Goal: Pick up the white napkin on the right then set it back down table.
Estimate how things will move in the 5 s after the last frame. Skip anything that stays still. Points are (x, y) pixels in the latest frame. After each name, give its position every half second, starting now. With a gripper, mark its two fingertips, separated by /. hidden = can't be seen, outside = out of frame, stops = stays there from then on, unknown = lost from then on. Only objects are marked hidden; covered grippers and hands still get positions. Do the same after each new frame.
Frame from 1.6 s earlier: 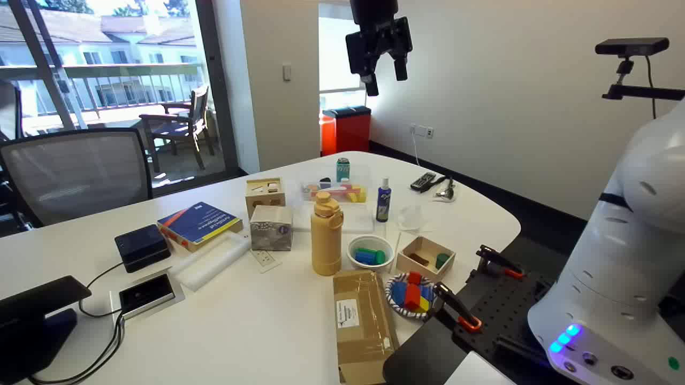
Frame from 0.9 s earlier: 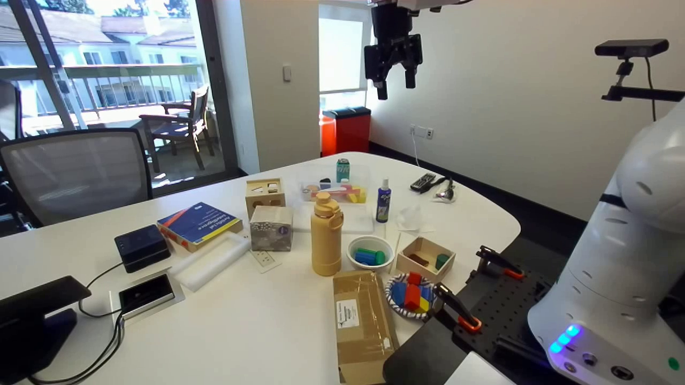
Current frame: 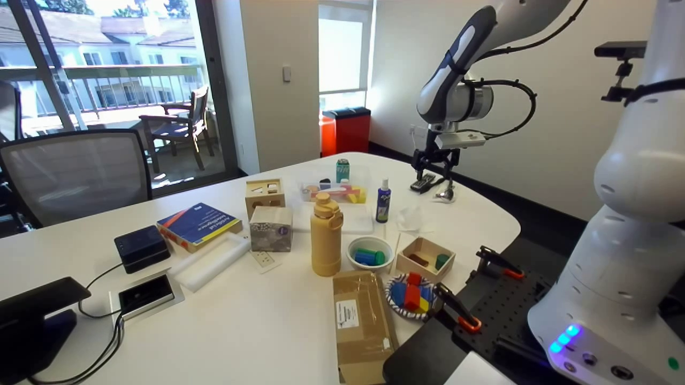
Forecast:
white napkin: (412, 219) (412, 219) (412, 219) (412, 219) (412, 219) (412, 219) (412, 219) (412, 219) (420, 214) (435, 202) (445, 201)
gripper: (444, 176)/(420, 179) (442, 208)/(418, 206) (438, 210)/(415, 207) (436, 210)/(413, 207) (437, 221)/(414, 218) (434, 226)/(412, 223) (426, 228)/(415, 226) (419, 224)/(419, 224) (430, 209)/(430, 209) (442, 195)/(441, 195) (451, 192)/(450, 192)

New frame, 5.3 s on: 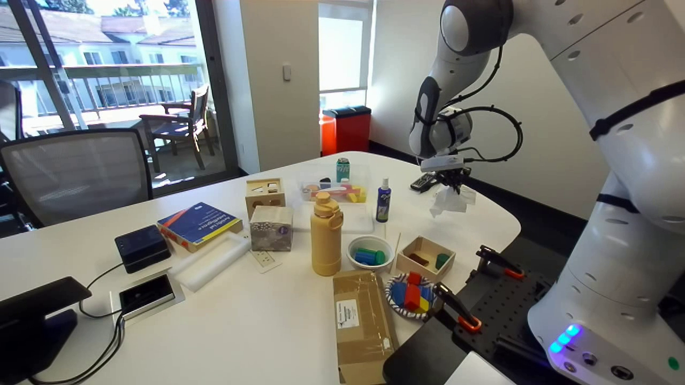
white napkin: (453, 200) (443, 205) (433, 211) (425, 215) stops
gripper: (458, 192)/(458, 192) (448, 212)/(448, 212) (434, 220)/(433, 221) (429, 212)/(427, 212) (427, 211)/(413, 213) (422, 206)/(401, 206) (438, 200)/(417, 197) (445, 210)/(425, 205) (436, 218)/(424, 214) (429, 216)/(428, 216) (429, 212)/(429, 212)

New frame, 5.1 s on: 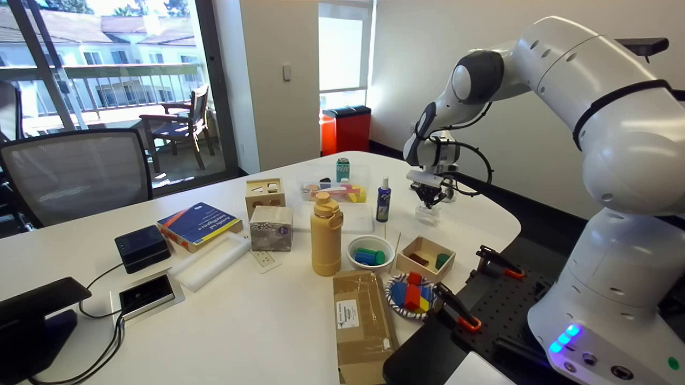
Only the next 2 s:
white napkin: (426, 213) (431, 205) (433, 214) (430, 229) (430, 229)
gripper: (429, 211)/(429, 211) (431, 209)/(431, 209) (434, 223)/(433, 223) (430, 241)/(429, 241) (430, 230)/(415, 230)

